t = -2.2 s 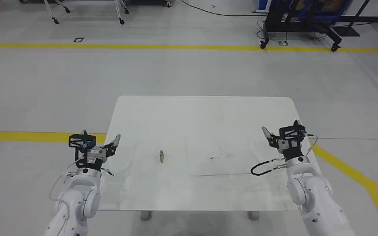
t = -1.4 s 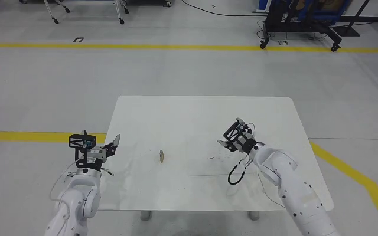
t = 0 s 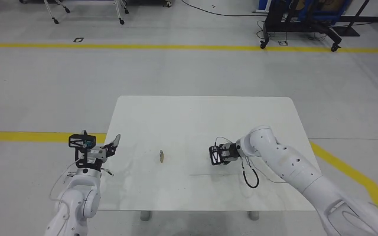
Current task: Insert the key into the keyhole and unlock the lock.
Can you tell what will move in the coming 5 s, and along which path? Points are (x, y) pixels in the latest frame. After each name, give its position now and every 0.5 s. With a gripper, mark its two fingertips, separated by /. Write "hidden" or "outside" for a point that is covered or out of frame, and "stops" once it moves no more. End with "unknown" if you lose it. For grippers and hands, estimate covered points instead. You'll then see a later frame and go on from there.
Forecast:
small silver key: hidden hidden hidden hidden hidden hidden hidden hidden (217, 148) (216, 139) (216, 138)
robot's left gripper: (85, 131)/(123, 135) (85, 131)/(123, 135) (85, 131)/(123, 135) (140, 115)/(170, 136) (156, 121)/(182, 146) (186, 127)/(201, 156) (188, 131)/(201, 160) (191, 128)/(205, 157) (191, 128)/(205, 157) (191, 128)/(205, 157) (190, 125)/(206, 153)
robot's right gripper: (212, 159)/(212, 157) (215, 156)/(215, 156) (216, 156)/(216, 156) (216, 156)/(216, 156) (216, 156)/(216, 156) (216, 156)/(216, 156) (215, 156)/(215, 156) (217, 153)/(217, 153) (216, 145)/(216, 145) (216, 140)/(216, 140) (218, 138)/(218, 138)

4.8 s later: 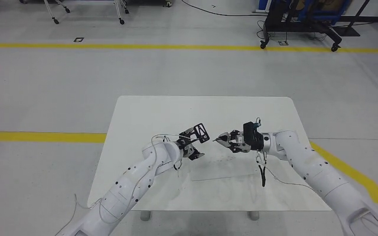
small silver key: (216, 139) (217, 136) (218, 133) (219, 129) (219, 129) (216, 131) (211, 130) (210, 129) (209, 129) (209, 130) (203, 129)
robot's left gripper: (191, 128)/(205, 157) (190, 119)/(203, 150) (181, 117)/(192, 148) (196, 121)/(203, 155) (196, 121)/(203, 155) (198, 123)/(204, 151) (202, 123)/(203, 134) (206, 128)/(207, 134) (208, 129)/(208, 130) (208, 129)/(209, 129) (201, 129)/(201, 129)
robot's right gripper: (216, 140)/(216, 140) (221, 133)/(221, 133) (220, 130)/(220, 129) (219, 130)/(219, 129) (219, 129)/(219, 129) (216, 131)/(216, 131) (211, 130)/(211, 130) (211, 129)/(211, 129) (210, 129)/(210, 128) (209, 130)/(209, 130) (217, 137)/(217, 120)

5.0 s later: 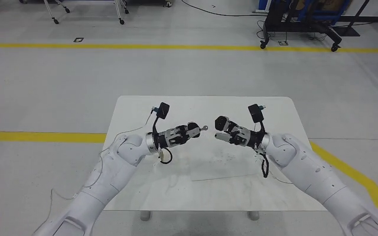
small silver key: (203, 129) (203, 143) (204, 143) (205, 144) (208, 142) (216, 132) (223, 126) (228, 123) stops
robot's left gripper: (201, 129)/(201, 129) (201, 142)/(201, 143) (203, 143)/(203, 144) (205, 143)/(205, 143) (206, 144)/(206, 144) (201, 135)/(202, 143) (171, 132)/(183, 157) (159, 153)/(179, 169) (155, 153)/(174, 165) (158, 152)/(169, 158) (162, 154)/(162, 154)
robot's right gripper: (217, 137)/(217, 120) (215, 146)/(216, 126) (209, 147)/(209, 139) (209, 148)/(208, 141) (207, 146)/(207, 145) (210, 140)/(210, 140) (231, 123)/(231, 123) stops

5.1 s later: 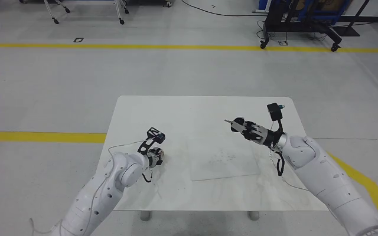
small silver key: (230, 122) (230, 122) (230, 122) (230, 122) (230, 122) (228, 122) (223, 121) (223, 121) (223, 121) (223, 120) (222, 116)
brass padlock: (162, 155) (162, 155) (162, 155) (165, 146) (165, 143) (167, 139) (173, 135) (173, 135) (173, 135) (175, 135) (182, 136)
robot's left gripper: (162, 154)/(163, 154) (158, 150)/(167, 157) (161, 152)/(161, 152) (165, 142)/(165, 142) (166, 136)/(167, 136) (168, 136)/(168, 136) (175, 129)/(175, 129) (175, 129)/(175, 129) (175, 129)/(175, 129) (176, 130)/(176, 130) (190, 129)/(190, 128)
robot's right gripper: (231, 123)/(231, 123) (231, 123)/(231, 123) (231, 123)/(231, 123) (231, 123)/(231, 123) (231, 123)/(231, 123) (231, 123)/(231, 123) (224, 123)/(224, 122) (224, 123)/(224, 122) (224, 123)/(224, 122) (224, 123)/(224, 122) (223, 117)/(223, 117)

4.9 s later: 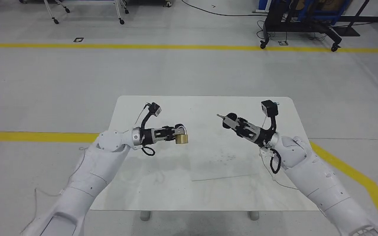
small silver key: (222, 117) (221, 114) (226, 104) (233, 105) (240, 105) (232, 117) (224, 129) (218, 135) (216, 136) (214, 133) (213, 133)
brass padlock: (181, 136) (187, 136) (196, 122) (196, 120) (197, 119) (198, 120) (201, 123) (203, 124) (205, 126) stops
robot's left gripper: (187, 129)/(187, 129) (193, 129)/(193, 129) (202, 117)/(202, 117) (203, 114)/(203, 113) (203, 114)/(203, 113) (203, 115)/(203, 115) (203, 120)/(203, 119) (205, 119)/(205, 119) (208, 123)/(208, 122) stops
robot's right gripper: (224, 118)/(224, 118) (223, 116)/(223, 116) (227, 106)/(227, 106) (229, 105)/(229, 105) (243, 106)/(243, 106) (233, 115)/(233, 115) (222, 131)/(222, 132) (219, 134)/(219, 135) (219, 135)/(219, 135) (215, 134)/(215, 134) (214, 132)/(214, 133)

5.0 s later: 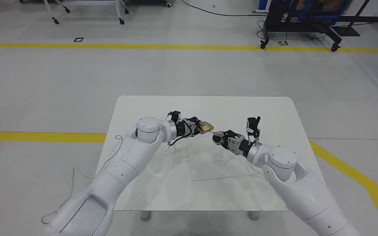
small silver key: (213, 133) (214, 132) (212, 132) (212, 131) (213, 131) (214, 130) (215, 130) (215, 130) (214, 131) (216, 129) (220, 124)
brass padlock: (206, 127) (206, 127) (205, 128) (206, 127) (206, 126) (206, 126) (207, 126) (207, 125) (207, 126) (206, 123) (205, 118)
robot's left gripper: (208, 123)/(209, 123) (209, 124)/(209, 124) (208, 124)/(208, 124) (207, 121)/(207, 120) (207, 121)/(207, 121) (208, 122)/(208, 122) (207, 122)/(207, 121) (207, 122)/(208, 121) (208, 122)/(208, 122) (208, 121)/(208, 120) (207, 113)/(207, 113)
robot's right gripper: (214, 132)/(214, 133) (215, 130)/(215, 130) (215, 129)/(215, 129) (217, 129)/(217, 129) (216, 129)/(216, 129) (216, 128)/(216, 128) (219, 127)/(219, 127) (218, 128)/(218, 128) (216, 129)/(216, 129) (215, 131)/(215, 131) (224, 122)/(224, 123)

